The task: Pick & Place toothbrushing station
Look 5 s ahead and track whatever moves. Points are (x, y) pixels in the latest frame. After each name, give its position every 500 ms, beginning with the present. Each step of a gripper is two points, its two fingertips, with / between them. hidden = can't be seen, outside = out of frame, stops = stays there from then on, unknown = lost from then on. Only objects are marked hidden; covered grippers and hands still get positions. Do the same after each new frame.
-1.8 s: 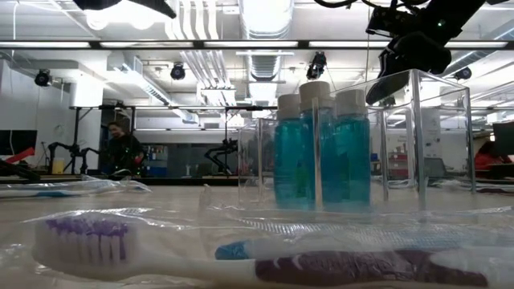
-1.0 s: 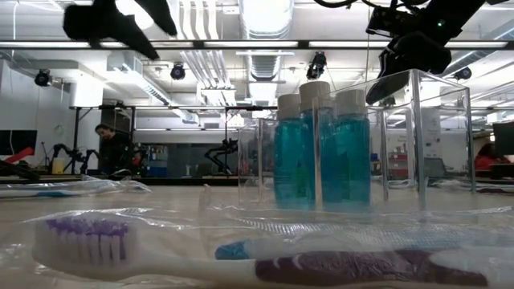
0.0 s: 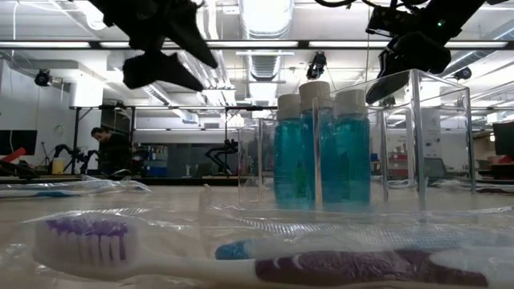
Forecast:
robot's left gripper: (201, 87)/(214, 65) (181, 74)/(191, 62) (201, 21)/outside (195, 8)/outside (195, 8)/outside stops
robot's right gripper: (367, 102)/(367, 102) (367, 103)/(366, 101) (367, 104)/(365, 102) (364, 101)/(362, 98) (356, 94)/(355, 94) (349, 88)/(351, 90) (345, 83)/(347, 87) (346, 85)/(348, 88) (384, 97)/(387, 100) (318, 106)/(321, 111) (302, 114)/(305, 117)

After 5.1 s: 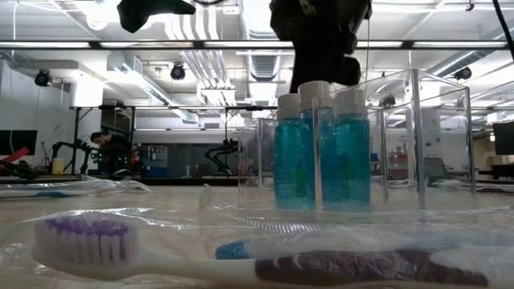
clear organizer with mouthwash bottles: (355, 148) (355, 148) (355, 148) (355, 148) (355, 148) (355, 148) (355, 148) (356, 148) (358, 151) (352, 158) (332, 162)
robot's right gripper: (293, 99)/(296, 103) (295, 81)/(299, 87) (313, 72)/(315, 85) (335, 55)/(340, 70) (387, 33)/(398, 59) (422, 68)/(431, 94) (415, 73)/(422, 93) (407, 122)/(418, 138) (436, 147)/(436, 149) (406, 151)/(406, 151) (376, 149)/(377, 148)

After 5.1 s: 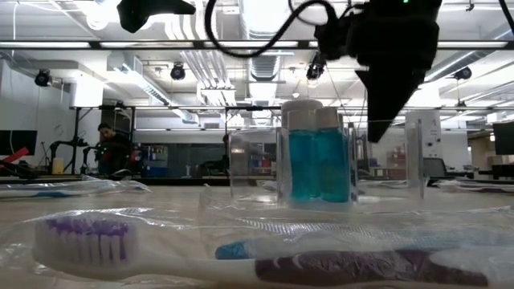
wrapped purple toothbrush: (257, 260) (257, 260) (257, 260) (257, 260) (257, 260) (257, 260) (257, 260) (257, 260) (257, 260) (254, 275) (254, 276)
robot's right gripper: (370, 138)/(371, 138) (365, 104)/(367, 105) (421, 46)/(424, 59) outside outside outside outside outside outside outside outside

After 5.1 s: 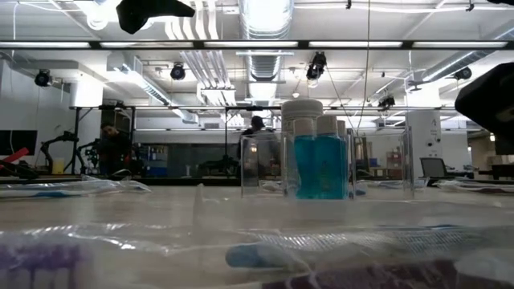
wrapped blue toothbrush: (377, 243) (395, 242) (412, 241) (414, 240) (411, 240) (404, 239) (398, 224) (399, 181) (412, 119) (425, 58) (438, 18)
robot's right gripper: outside outside outside/(492, 190) outside/(476, 189) outside/(482, 204) outside outside outside outside outside outside

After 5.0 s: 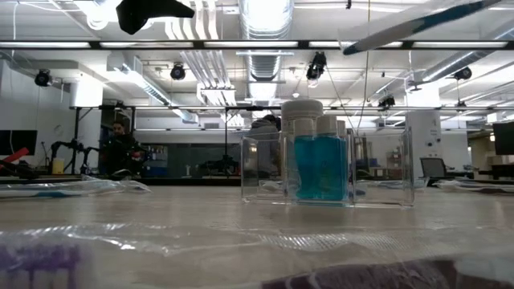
wrapped blue toothbrush: (438, 18) (445, 62) (444, 95) (431, 101) (422, 106) (417, 109) (411, 111) (406, 114) (400, 117) stops
robot's right gripper: outside outside outside (509, 57)/(508, 57) (494, 58)/(491, 60) (489, 57)/(482, 61) (481, 56)/(470, 63) (458, 57)/(448, 65) (446, 55)/(434, 67) (488, 13)/(469, 33) outside

